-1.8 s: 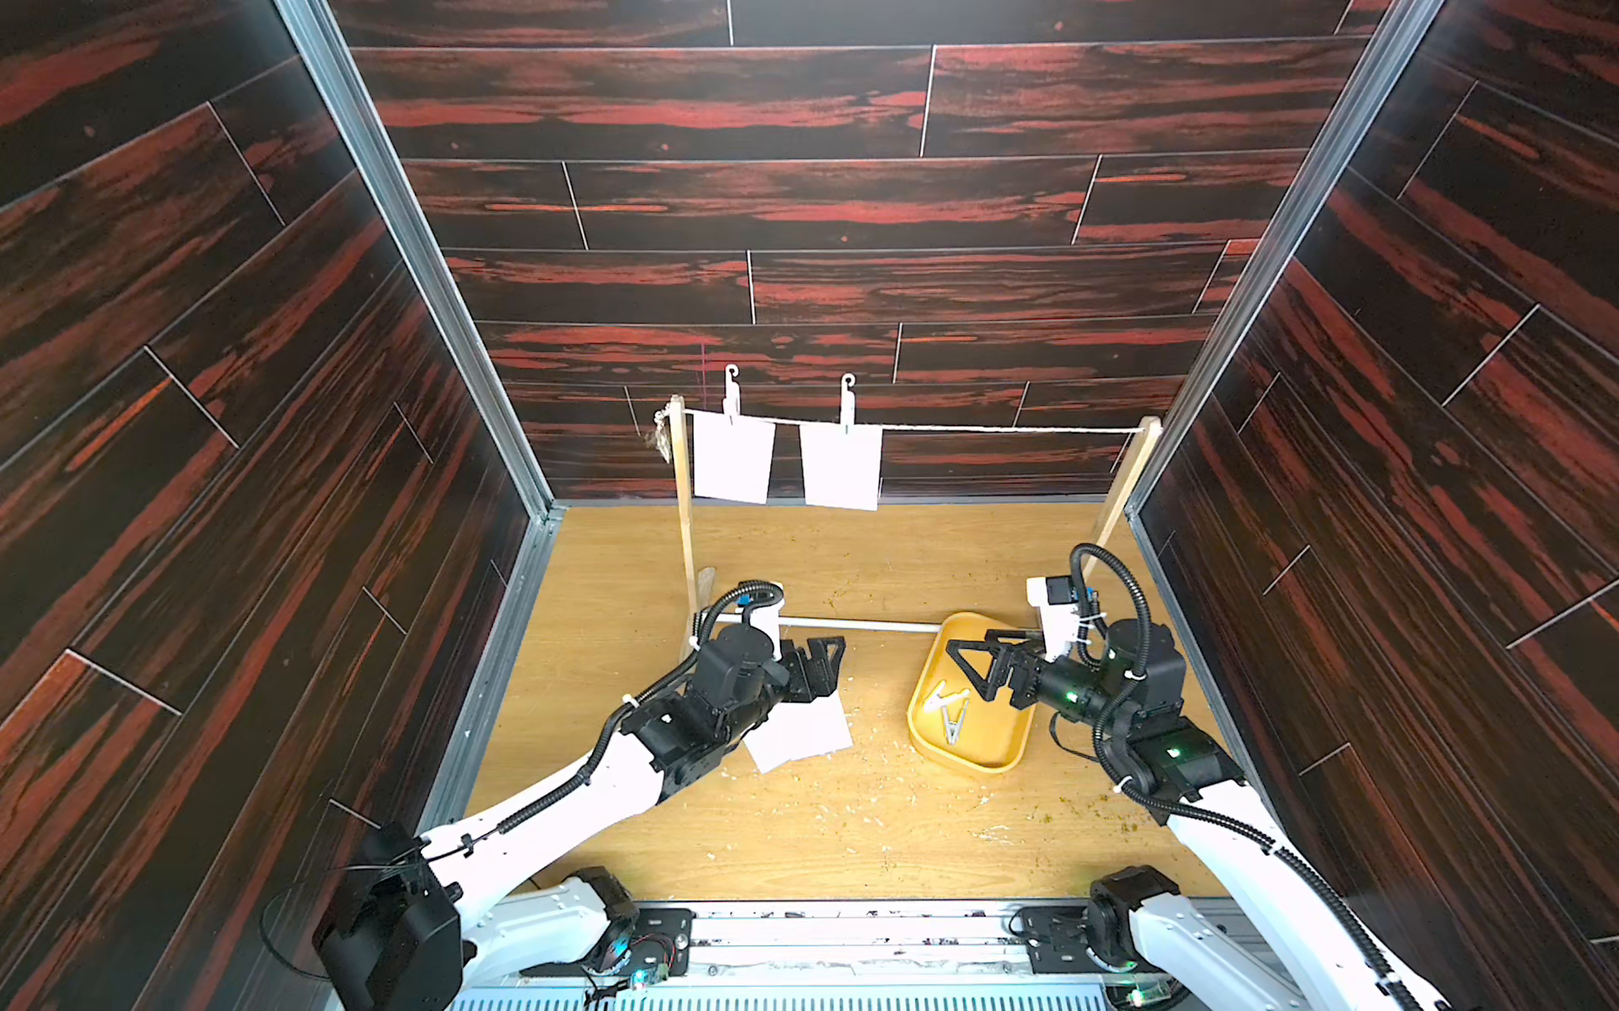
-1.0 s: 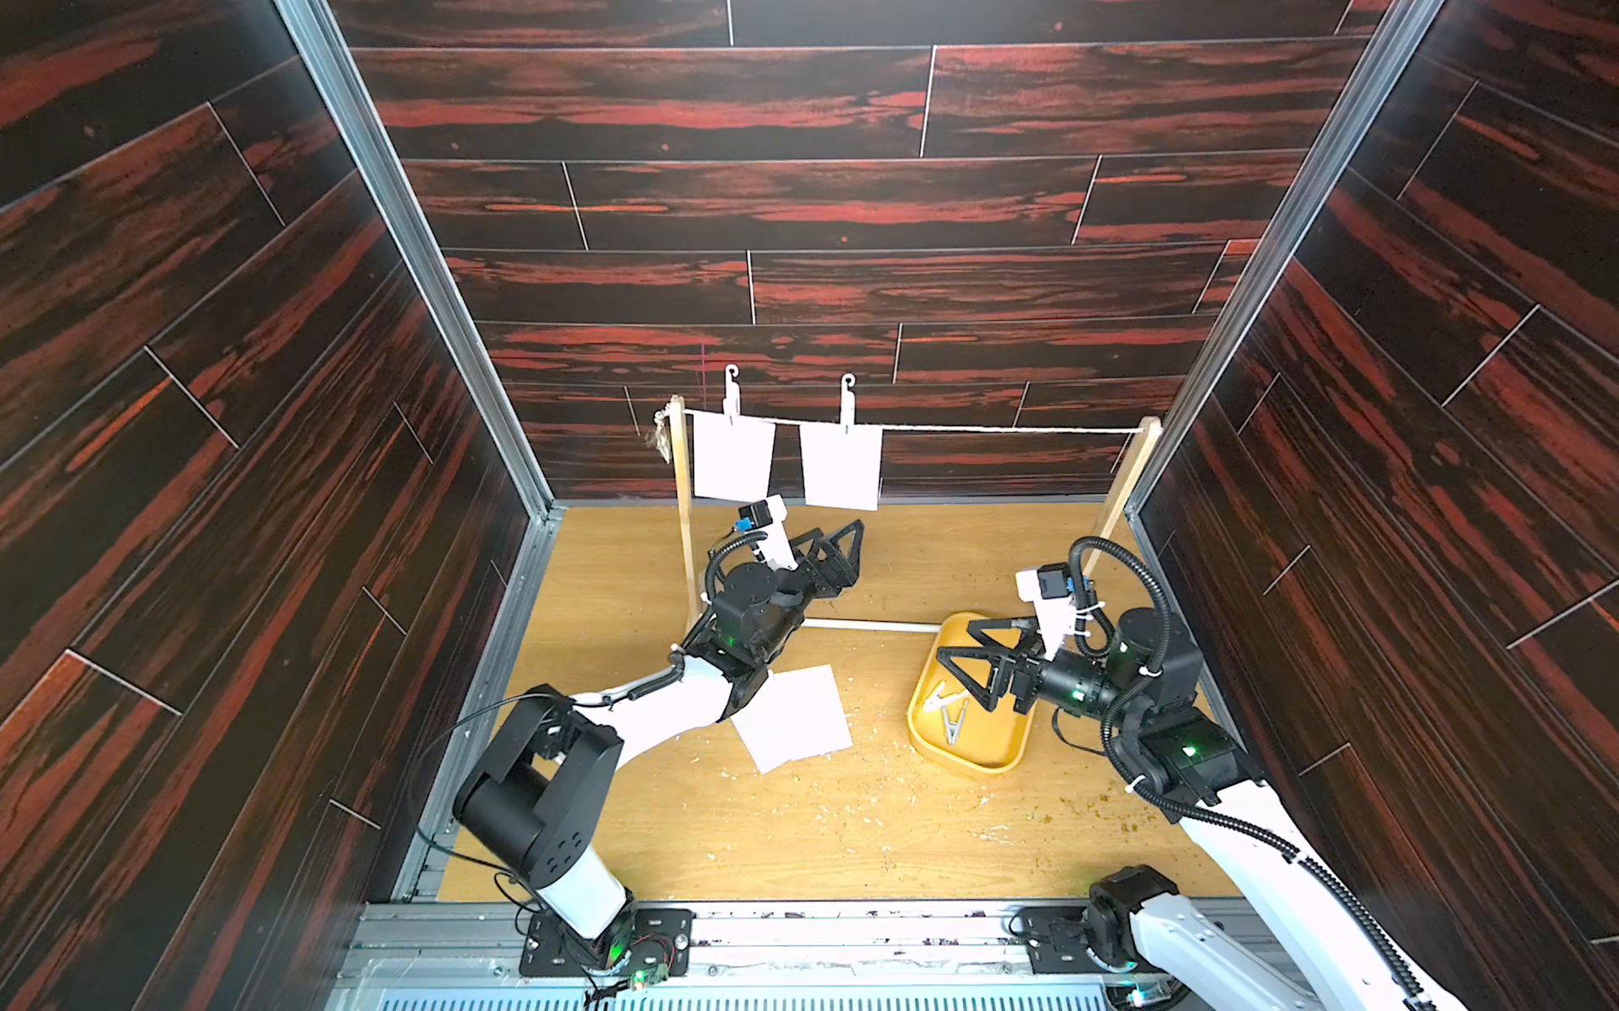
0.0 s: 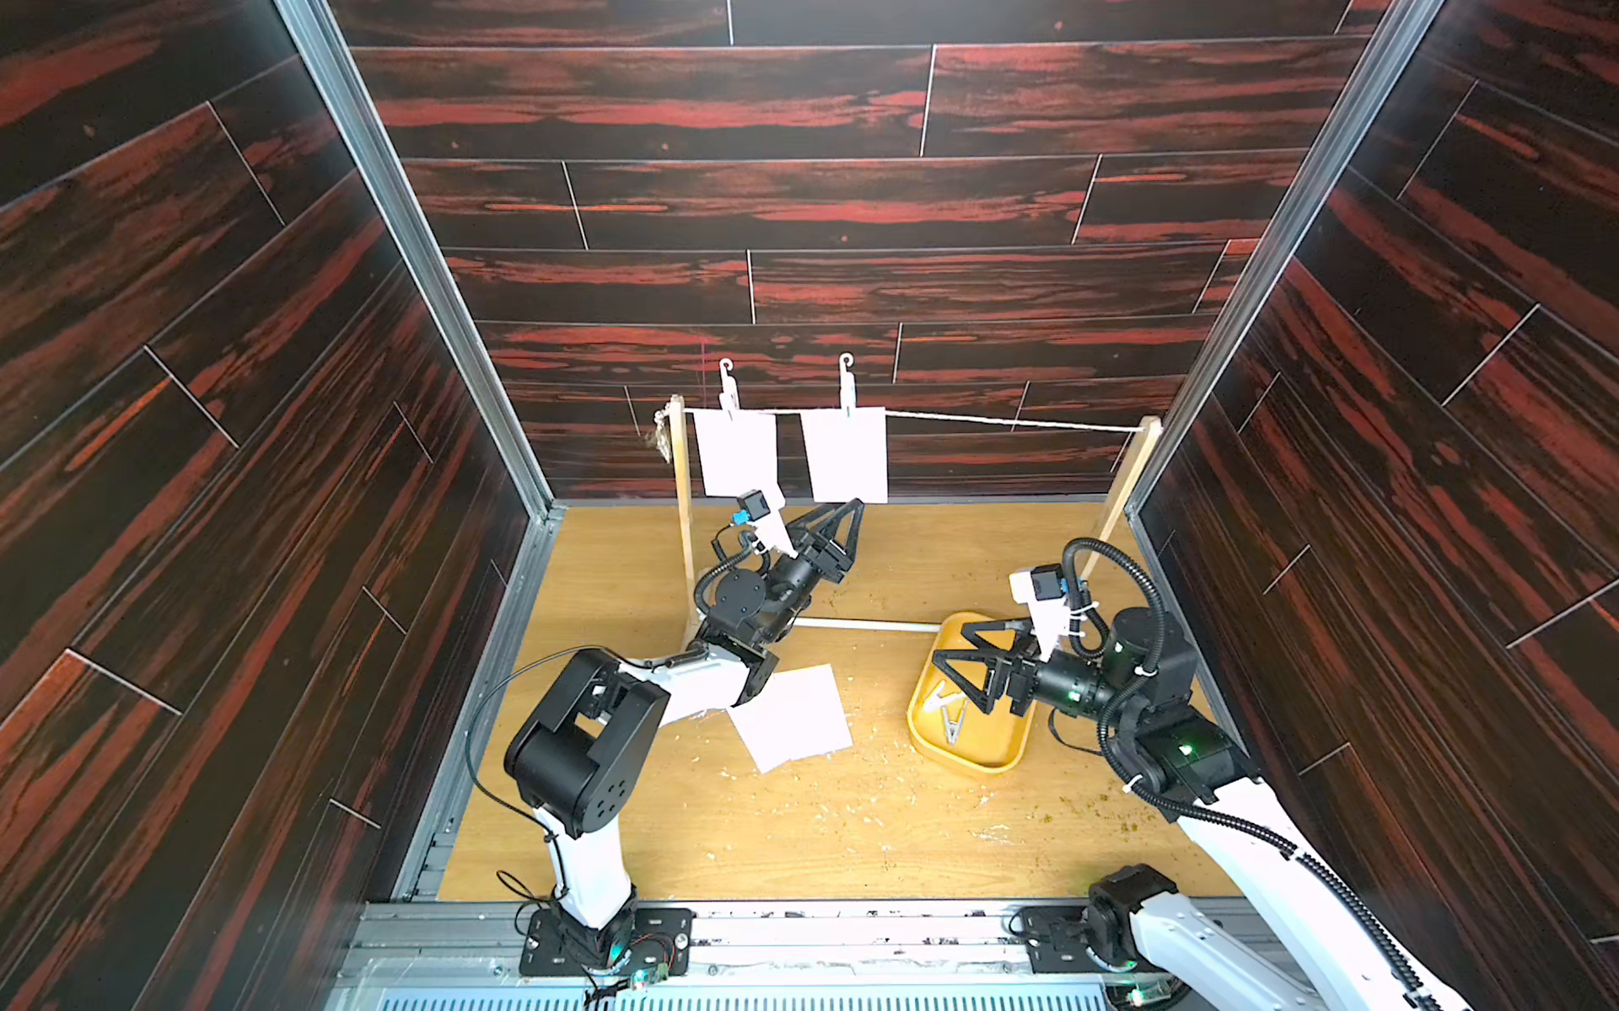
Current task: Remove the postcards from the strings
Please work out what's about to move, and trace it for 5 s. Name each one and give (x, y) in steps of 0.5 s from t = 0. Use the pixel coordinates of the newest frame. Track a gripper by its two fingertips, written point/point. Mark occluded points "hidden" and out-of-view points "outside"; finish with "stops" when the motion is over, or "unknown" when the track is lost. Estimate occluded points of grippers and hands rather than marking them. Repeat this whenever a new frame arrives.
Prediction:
white postcard: (845, 455) (842, 452) (840, 460) (840, 462) (836, 460) (834, 479) (836, 489) (837, 477) stops
robot's left gripper: (841, 500)/(858, 502) (829, 508)/(843, 512) (824, 517)/(838, 522) (827, 518)/(832, 520) (812, 522)/(834, 527) (812, 512)/(830, 525) (827, 515)/(827, 515) (823, 499)/(824, 499) stops
robot's right gripper: (934, 656)/(957, 639) (929, 655)/(952, 639) (924, 657)/(947, 642) (921, 658)/(944, 641) (920, 653)/(943, 634) (916, 654)/(939, 635) (917, 632)/(941, 612) (893, 493)/(919, 470) (891, 406)/(909, 391) (866, 381)/(879, 374) (840, 400)/(845, 395)

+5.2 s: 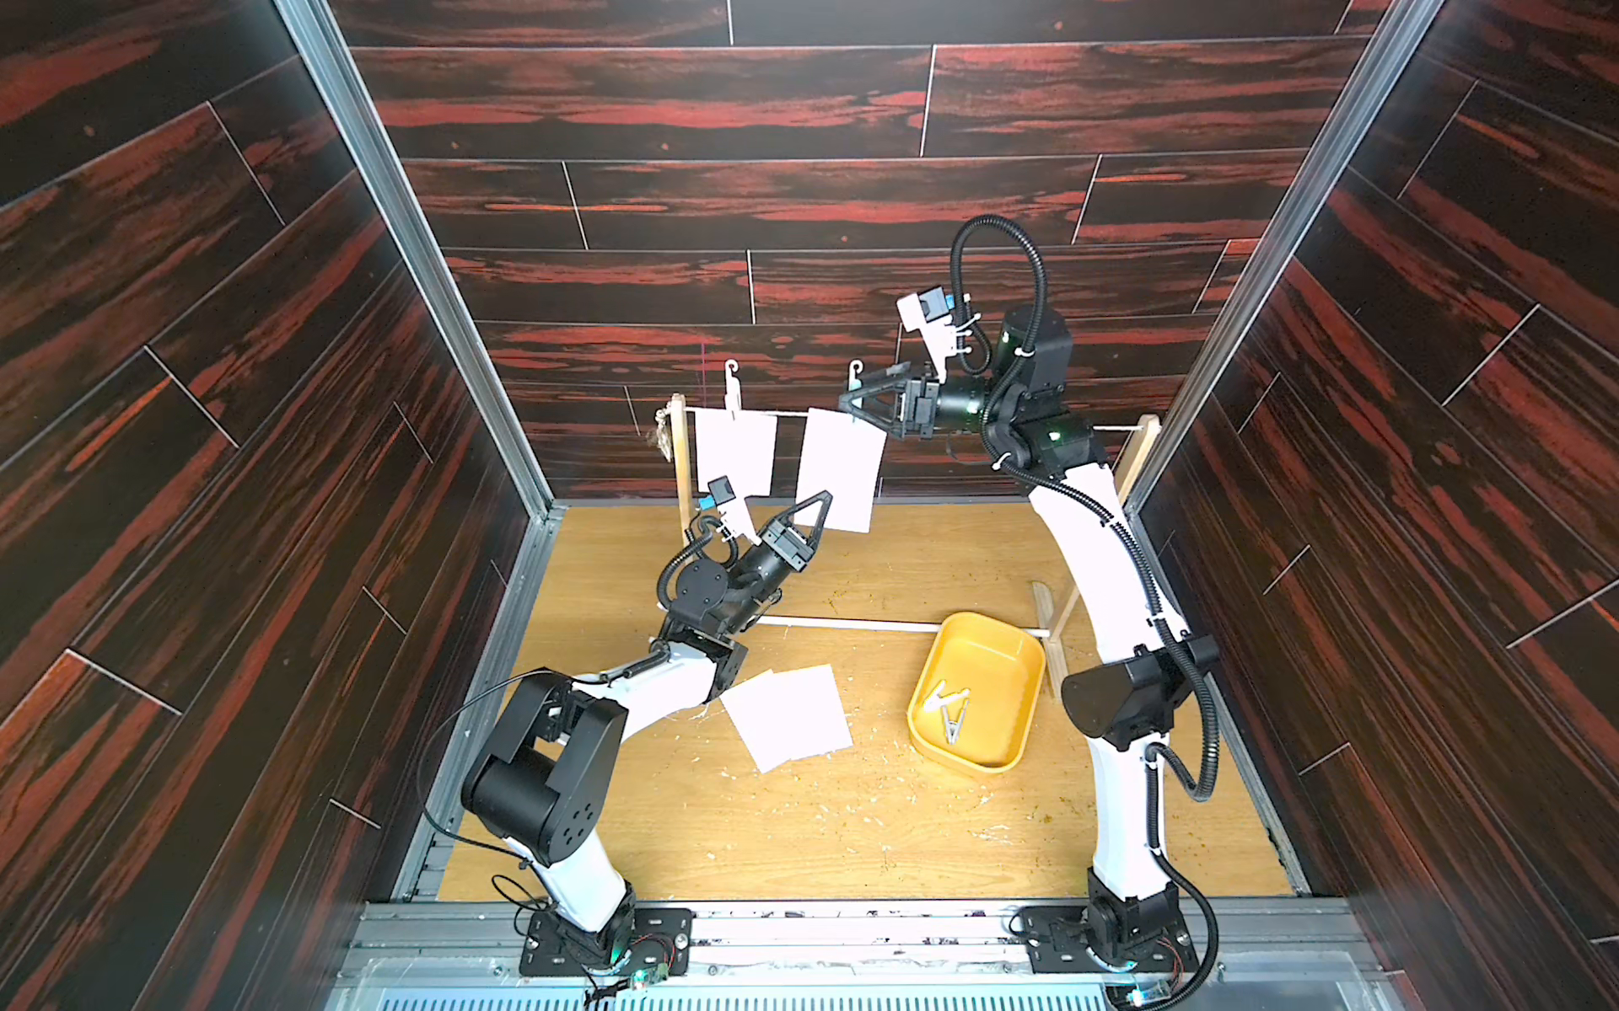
white postcard: (840, 470) (842, 473) (847, 475) (842, 508) (832, 551) (813, 629) (799, 685) (803, 699) stops
light blue clothespin: (855, 392) (853, 394) (855, 392) (855, 394) (865, 382) (865, 386) (865, 385) (867, 380) (880, 374) (895, 366) (923, 431)
robot's left gripper: (829, 496)/(829, 495) (829, 496)/(829, 496) (832, 499)/(832, 499) (832, 532)/(832, 532) (821, 573)/(821, 572) (807, 641)/(807, 641) (766, 706)/(784, 694) (705, 712)/(733, 696) (739, 691)/(769, 683) (772, 656)/(802, 654) (789, 650)/(818, 652)
robot's right gripper: (841, 401)/(844, 396) (841, 397)/(843, 394) (842, 392)/(845, 389) (843, 388)/(848, 386) (851, 375)/(857, 373) (852, 375)/(858, 373) (852, 378)/(858, 376) (856, 369)/(862, 367) (864, 366)/(870, 365) (885, 353)/(892, 352) (911, 395)/(919, 393)

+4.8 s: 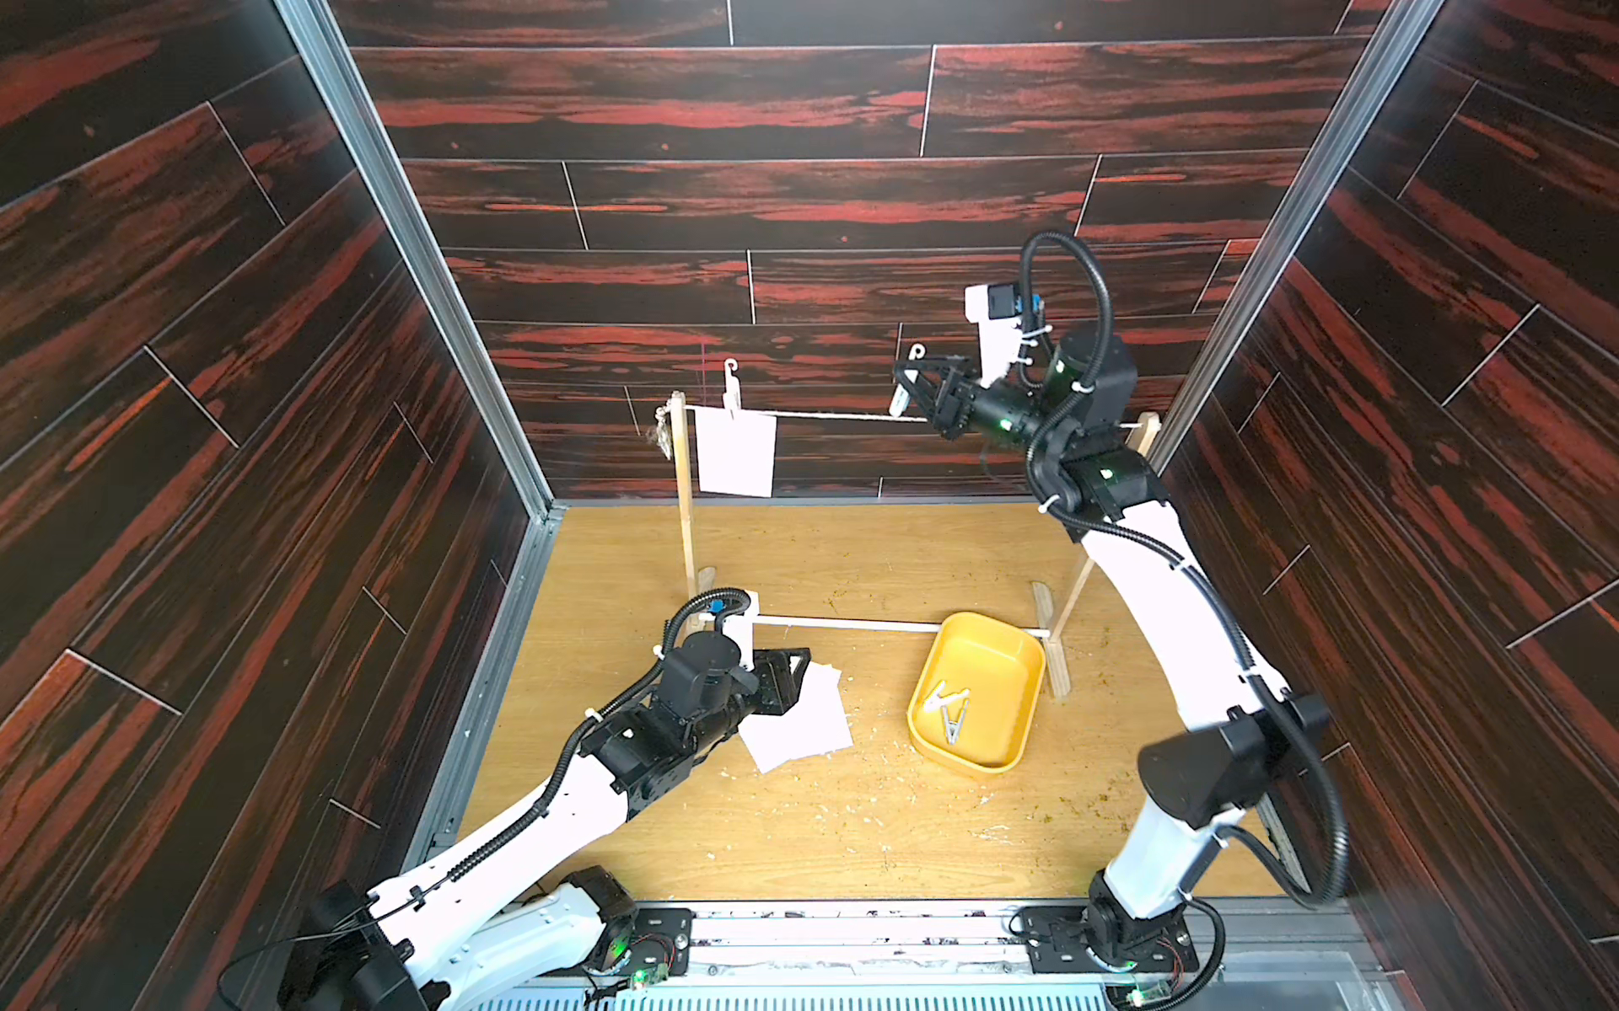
light blue clothespin: (906, 382) (948, 505) (969, 634) (956, 718) (937, 714) stops
robot's left gripper: (781, 654)/(810, 654) (798, 648)/(826, 651) (810, 655)/(838, 659) (800, 664)/(829, 668) (777, 659)/(812, 659) (737, 619)/(778, 607) (741, 566)/(772, 550) (738, 500)/(762, 491) (737, 494)/(760, 483) (747, 491)/(763, 484) (741, 499)/(744, 498)
robot's right gripper: (894, 369)/(901, 367) (944, 470)/(951, 466) (955, 623)/(963, 623) (945, 691)/(957, 693) (942, 669)/(969, 674) (908, 631)/(944, 617) (874, 604)/(905, 575) (862, 619)/(890, 586) stops

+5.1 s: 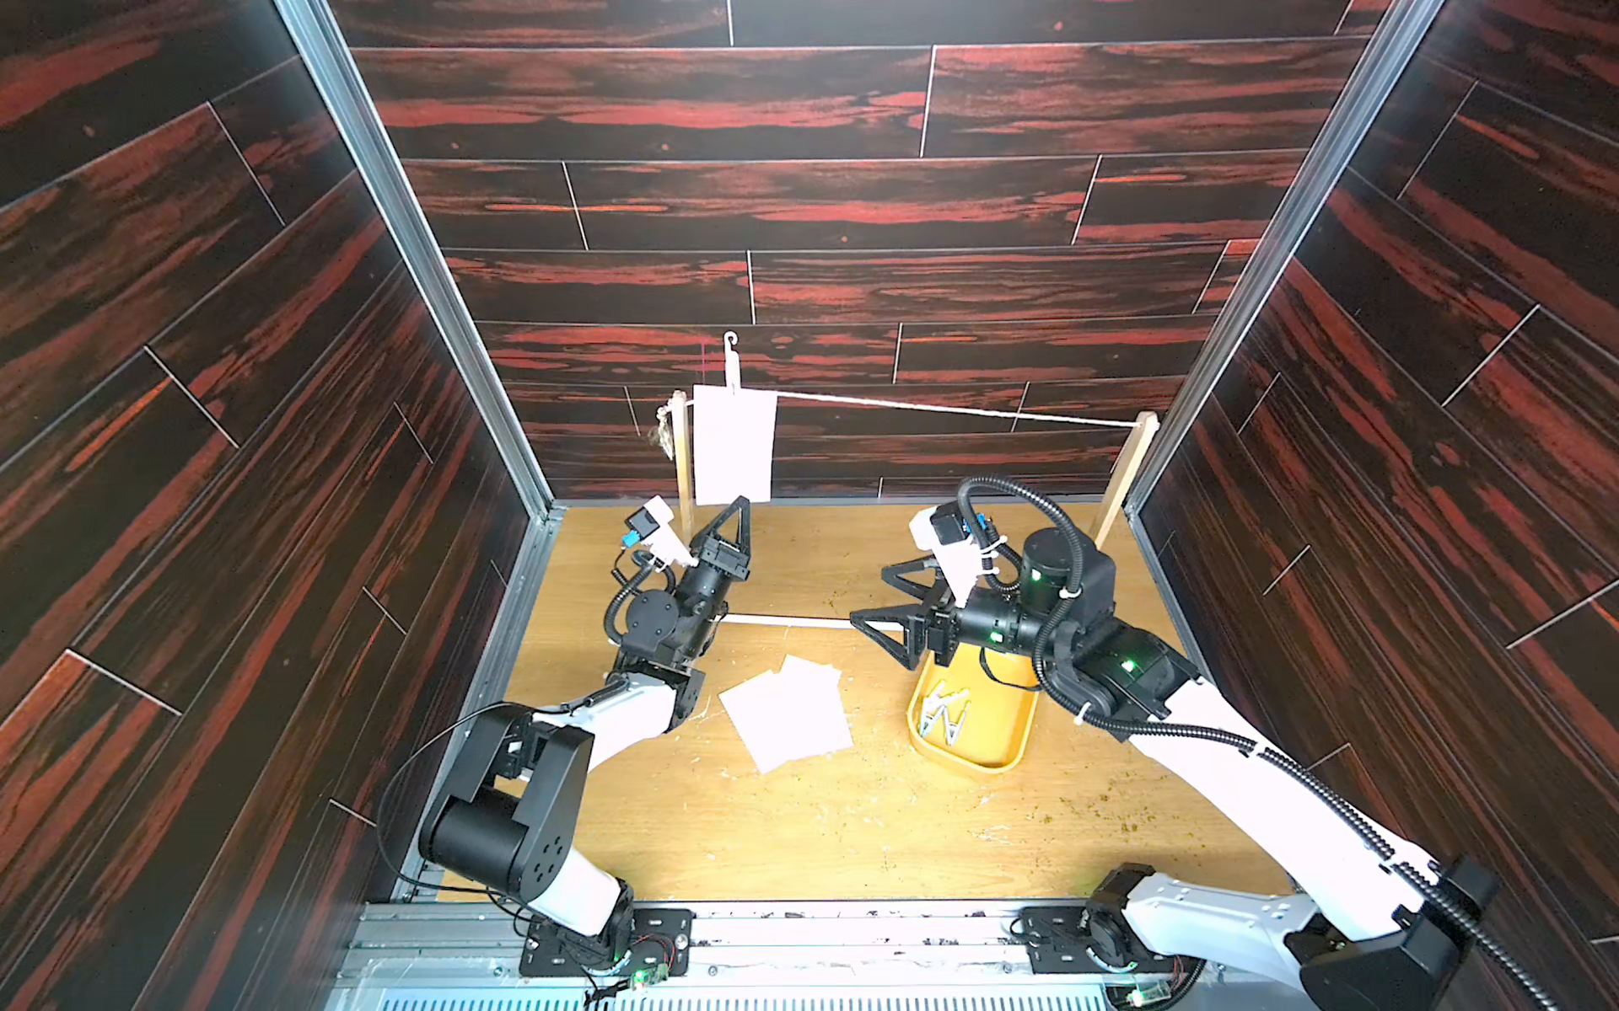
white postcard: (734, 445) (736, 452) (738, 454) (739, 457) (741, 461) (744, 463) (744, 466) (744, 468) (744, 472) (746, 477) (762, 494)
robot's left gripper: (743, 499)/(744, 499) (746, 507)/(746, 507) (747, 509)/(747, 509) (750, 512)/(750, 512) (754, 517)/(755, 517) (757, 520)/(757, 520) (759, 522)/(759, 522) (759, 523)/(759, 523) (761, 531)/(761, 531) (763, 534)/(763, 534) (772, 543)/(772, 543)
robot's right gripper: (852, 617)/(879, 584) (801, 489)/(834, 455) (755, 396)/(786, 369) (735, 395)/(758, 378) (726, 395)/(744, 381) (723, 396)/(736, 384) (724, 396)/(731, 389) (726, 394)/(731, 389) stops

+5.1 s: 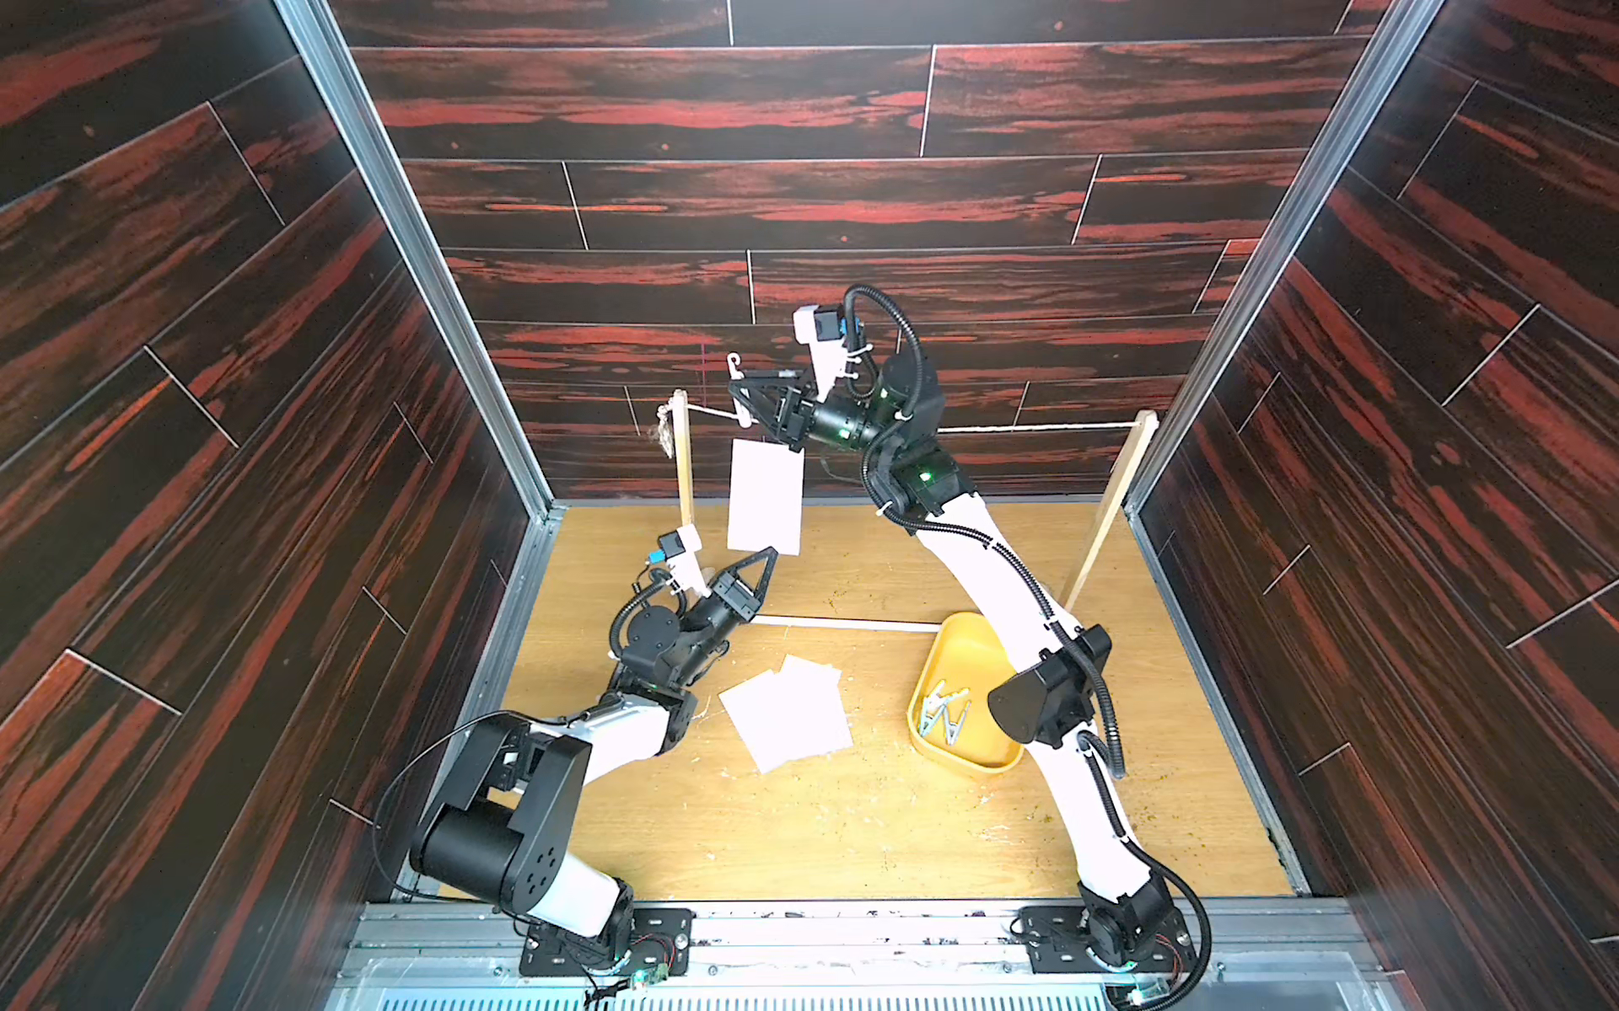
white postcard: (766, 498) (782, 564) (795, 638) (812, 677) stops
white clothespin: (739, 389) (761, 379) (767, 385) (774, 382) (789, 374) (835, 355) (907, 449) (964, 593) (964, 701) (970, 741) (971, 746)
robot's left gripper: (774, 551)/(774, 551) (783, 612)/(783, 611) (793, 672)/(793, 672) (770, 725)/(786, 712) (743, 719)/(762, 708) (752, 686)/(771, 678) (772, 660)/(794, 655) (789, 647)/(815, 642) (795, 642)/(822, 638) (758, 640)/(811, 634) (612, 623)/(682, 606)
robot's right gripper: (733, 387)/(738, 383) (752, 377)/(758, 372) (758, 381)/(764, 376) (767, 378)/(774, 374) (781, 369)/(788, 365) (822, 347)/(830, 342) (896, 447)/(905, 440) (952, 592)/(962, 587) (949, 690)/(964, 689) (946, 664)/(994, 670) (1046, 608)/(1111, 628)

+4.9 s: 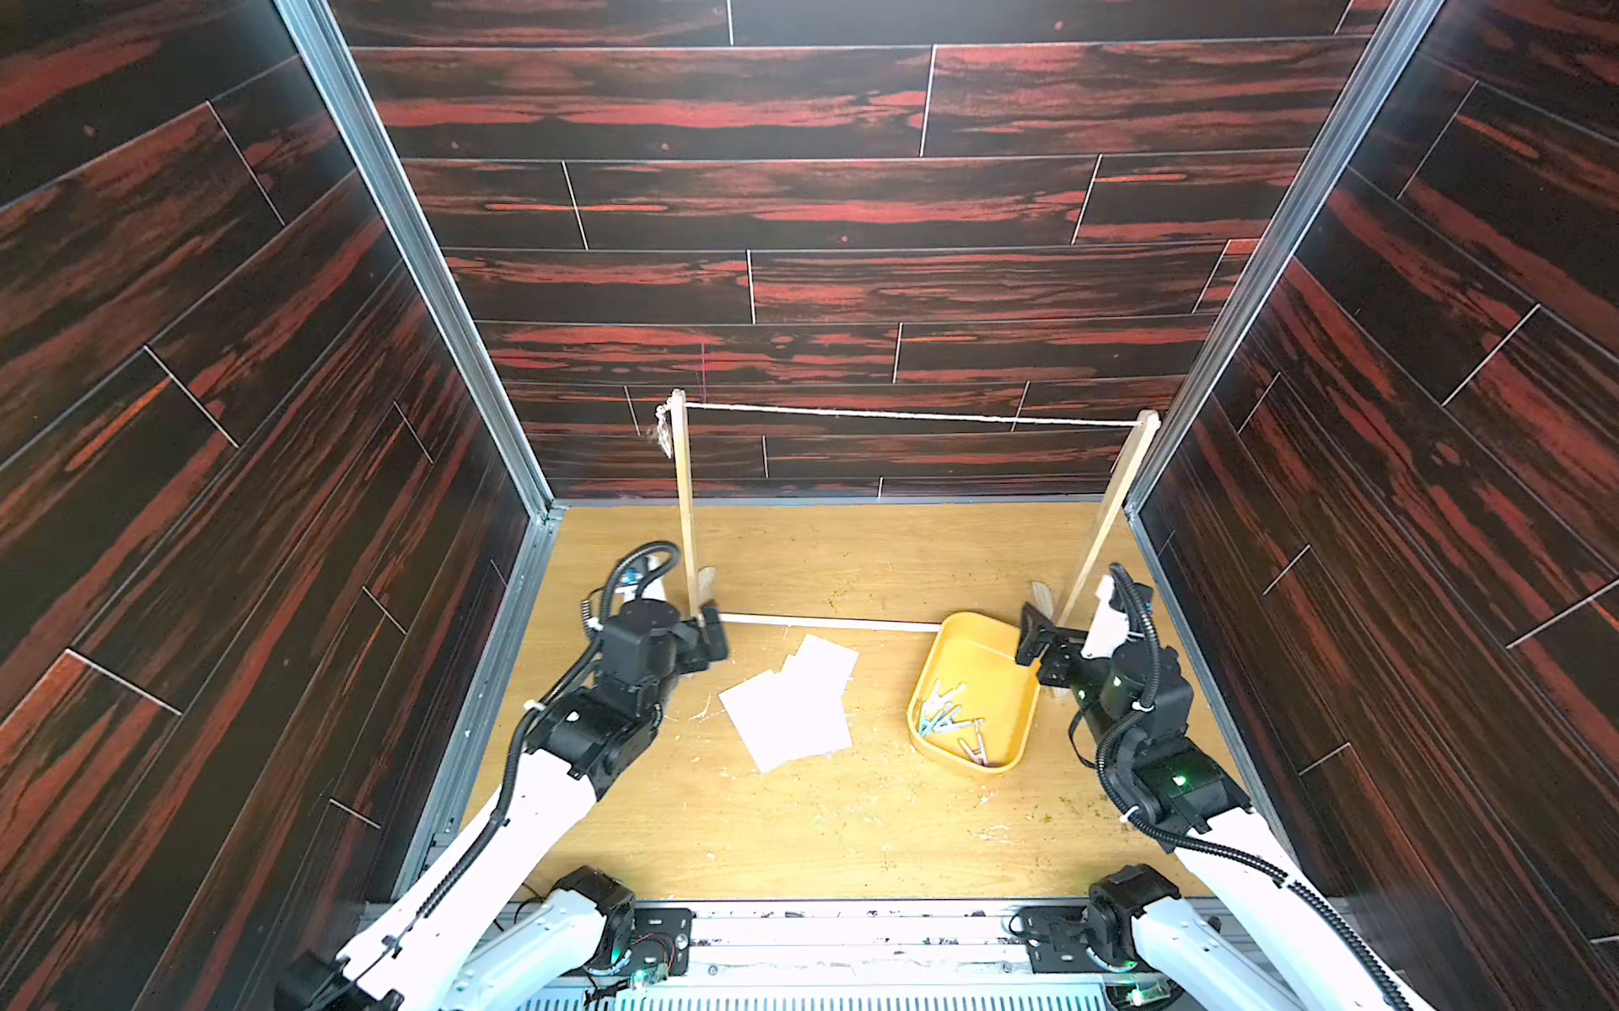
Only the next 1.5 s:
robot's left gripper: (649, 617)/(716, 605) (564, 672)/(626, 655) (572, 653)/(631, 633) (570, 654)/(630, 632)
robot's right gripper: (1023, 605)/(1085, 620) (1063, 643)/(1128, 664) (1056, 624)/(1117, 638) (1052, 621)/(1111, 634)

